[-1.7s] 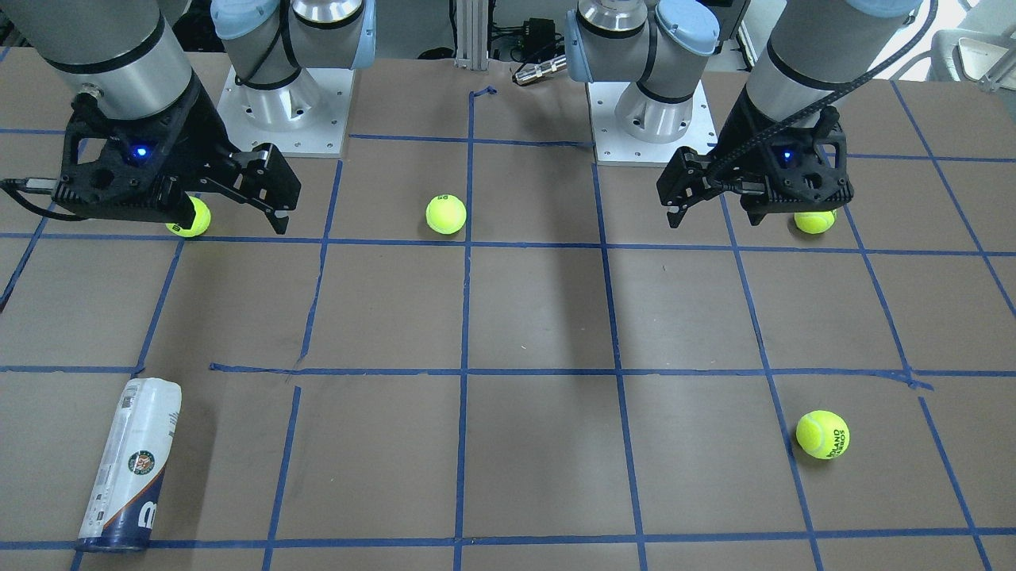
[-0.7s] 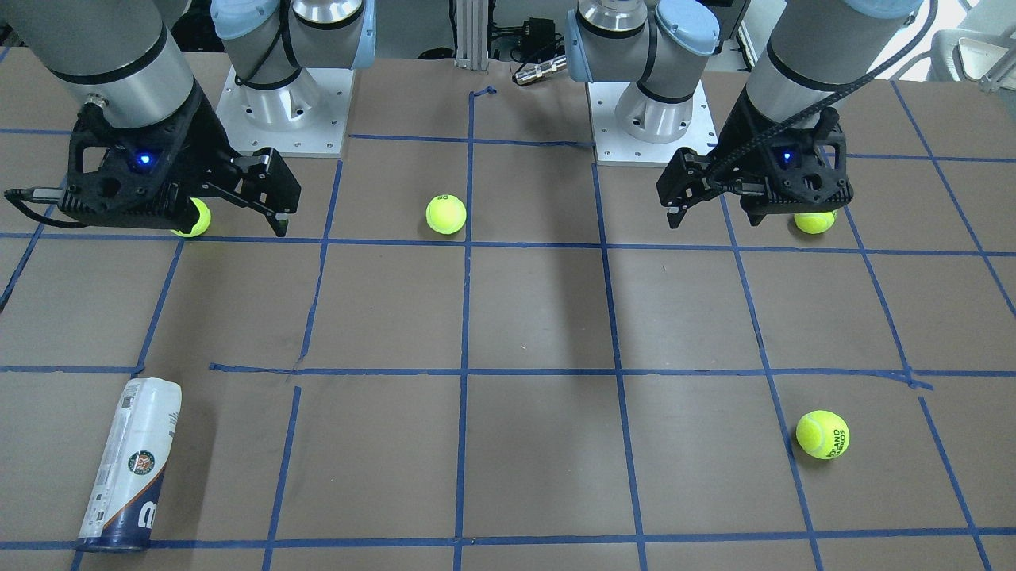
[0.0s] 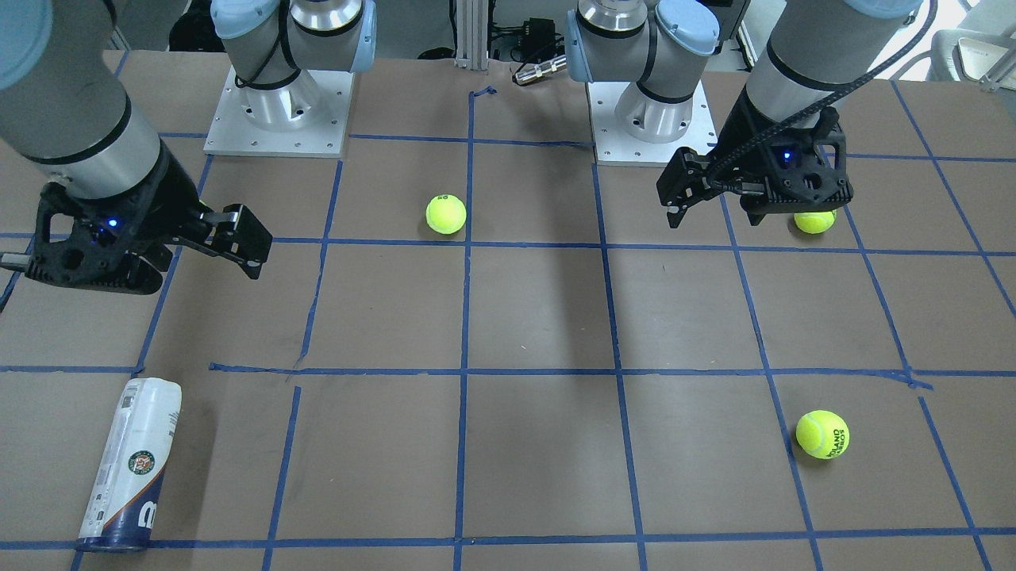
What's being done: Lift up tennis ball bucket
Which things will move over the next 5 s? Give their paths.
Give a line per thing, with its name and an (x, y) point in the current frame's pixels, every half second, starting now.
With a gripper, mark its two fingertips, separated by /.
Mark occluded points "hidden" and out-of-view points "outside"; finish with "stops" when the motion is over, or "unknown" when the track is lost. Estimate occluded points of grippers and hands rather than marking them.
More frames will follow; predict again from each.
white and blue tennis ball can: (132, 463) (132, 463) (132, 463) (132, 463) (132, 463) (132, 463) (132, 463) (137, 465) (193, 457) (300, 438) (408, 419)
robot's left gripper: (747, 221)/(674, 223) (747, 220)/(674, 223) (747, 220)/(674, 222) (746, 220)/(673, 223) (745, 220)/(673, 223) (745, 220)/(673, 223) (746, 220)/(673, 223) (746, 220)/(673, 222) (745, 219)/(673, 221) (768, 217)/(695, 221) (815, 219)/(740, 220)
robot's right gripper: (255, 270)/(173, 263) (197, 331)/(120, 322) (143, 391)/(69, 383) (143, 440)/(70, 436) (155, 453)/(85, 450) (166, 457)/(99, 455) (173, 461)/(107, 458) (169, 462)/(121, 461) (219, 459)/(172, 464) (358, 432)/(314, 453) (460, 399)/(431, 435)

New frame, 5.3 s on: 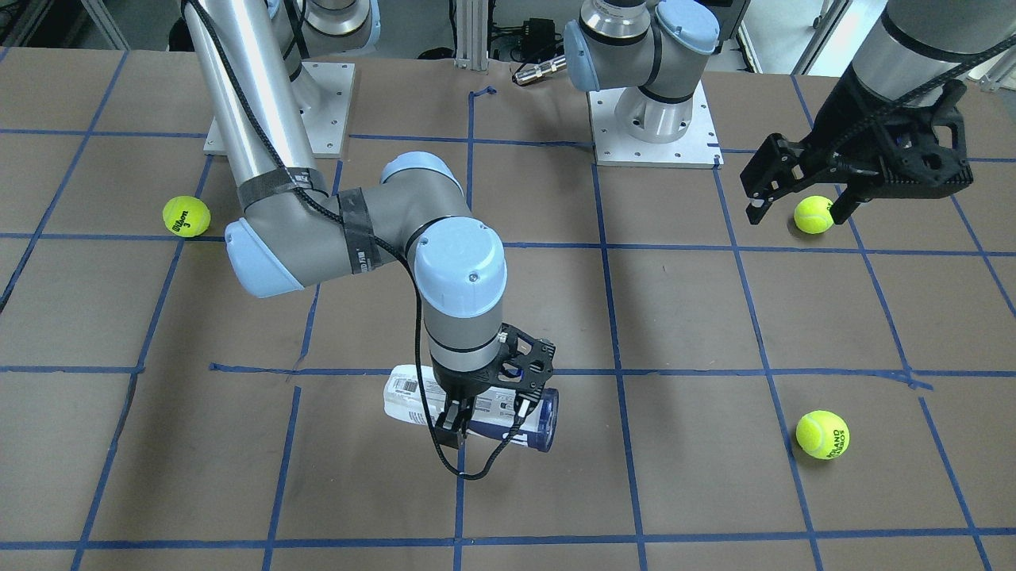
white and blue tennis ball can: (472, 408) (507, 417) (526, 427) (534, 439) stops
robot's left gripper: (829, 219)/(753, 220) (830, 220)/(753, 220) (826, 219)/(751, 219) (825, 219)/(749, 219) (820, 220)/(745, 220) (809, 225)/(736, 221) (805, 243)/(732, 238) (758, 299)/(694, 289) (708, 360)/(653, 349) (664, 410)/(620, 399) (635, 430)/(597, 422)
robot's right gripper: (478, 391)/(462, 433) (508, 401)/(512, 441) (519, 417)/(528, 458) (522, 425)/(531, 467) (525, 422)/(537, 476) (523, 406)/(534, 464) (457, 397)/(449, 464) (363, 364)/(312, 425) (349, 283)/(267, 312) (352, 235)/(264, 248) (350, 225)/(261, 237)

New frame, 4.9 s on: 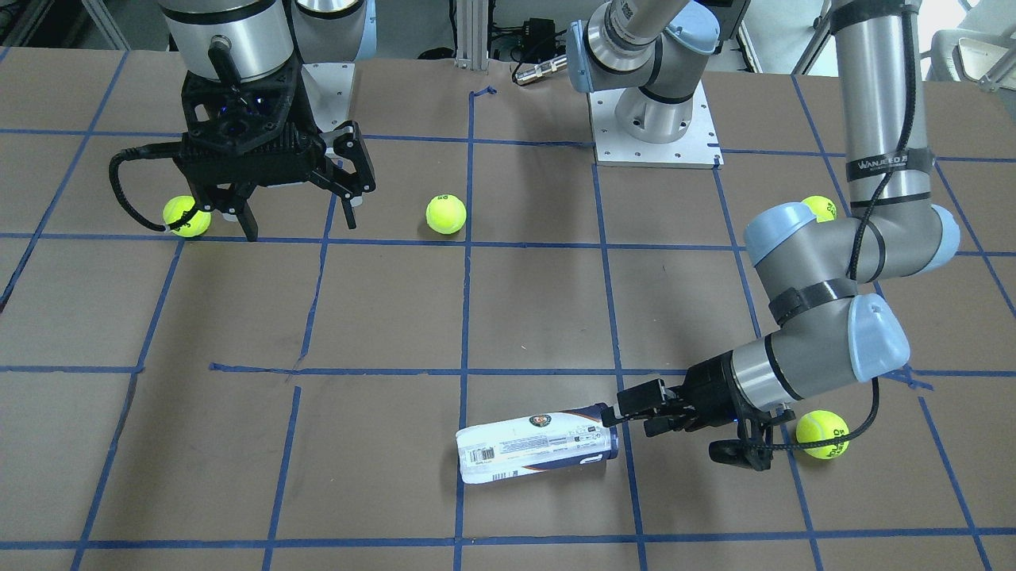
white and blue tennis ball can: (537, 444) (537, 444) (537, 444) (541, 445) (562, 449) (583, 454) (589, 445) (588, 430) (587, 415) (585, 411) (583, 408)
robot's left gripper: (642, 429)/(603, 420) (622, 431)/(587, 427) (607, 426)/(575, 424) (594, 423)/(573, 422) (587, 426)/(587, 426) (599, 435)/(599, 435) (596, 421)/(596, 421) (588, 411)/(588, 411) (575, 395)/(575, 395) (584, 387)/(557, 382) (615, 368)/(540, 356)

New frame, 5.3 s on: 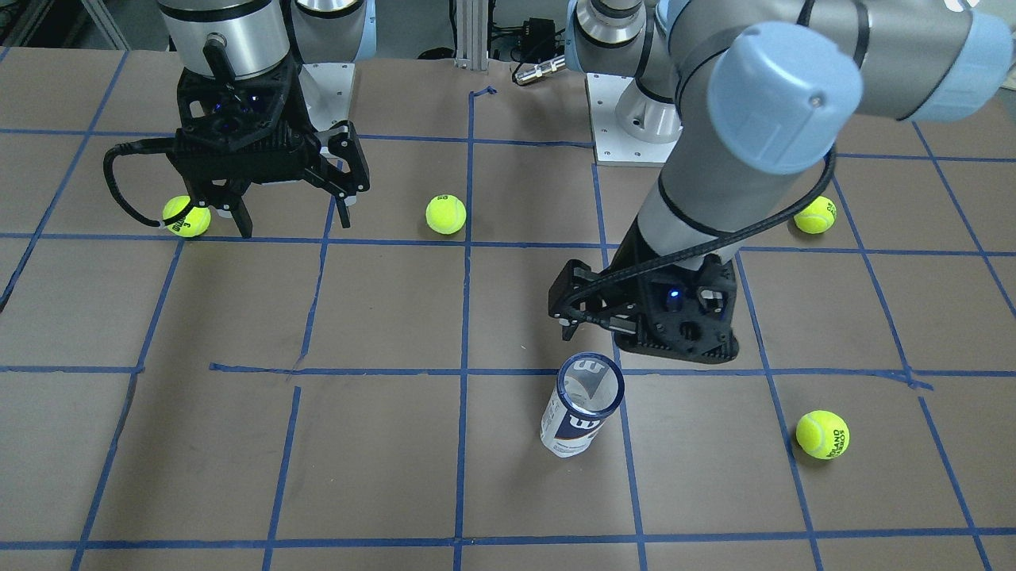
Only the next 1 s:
robot's left gripper: (654, 344)/(573, 332) (778, 270)/(695, 263) (809, 228)/(730, 225)

